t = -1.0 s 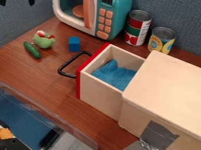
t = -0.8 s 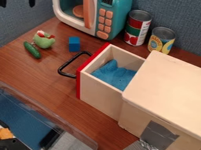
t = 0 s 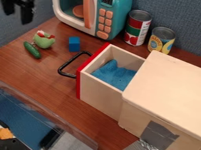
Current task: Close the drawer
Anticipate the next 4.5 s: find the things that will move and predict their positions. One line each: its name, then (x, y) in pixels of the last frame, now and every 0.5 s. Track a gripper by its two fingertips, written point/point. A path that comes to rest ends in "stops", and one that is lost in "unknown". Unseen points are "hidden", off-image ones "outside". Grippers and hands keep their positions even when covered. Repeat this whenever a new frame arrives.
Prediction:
wooden drawer with red front: (107, 79) (107, 79) (107, 79) (107, 79) (110, 80) (119, 85) (136, 94) (147, 99) (150, 101) (150, 101)
black robot gripper: (9, 14)/(26, 23) (30, 29)/(29, 41) (41, 46)/(27, 59) (47, 54)/(34, 67) (62, 59)/(50, 72) (73, 69)/(60, 83) (87, 83)/(74, 99) (97, 86)/(85, 102) (101, 86)/(89, 102) (78, 52)/(82, 64)

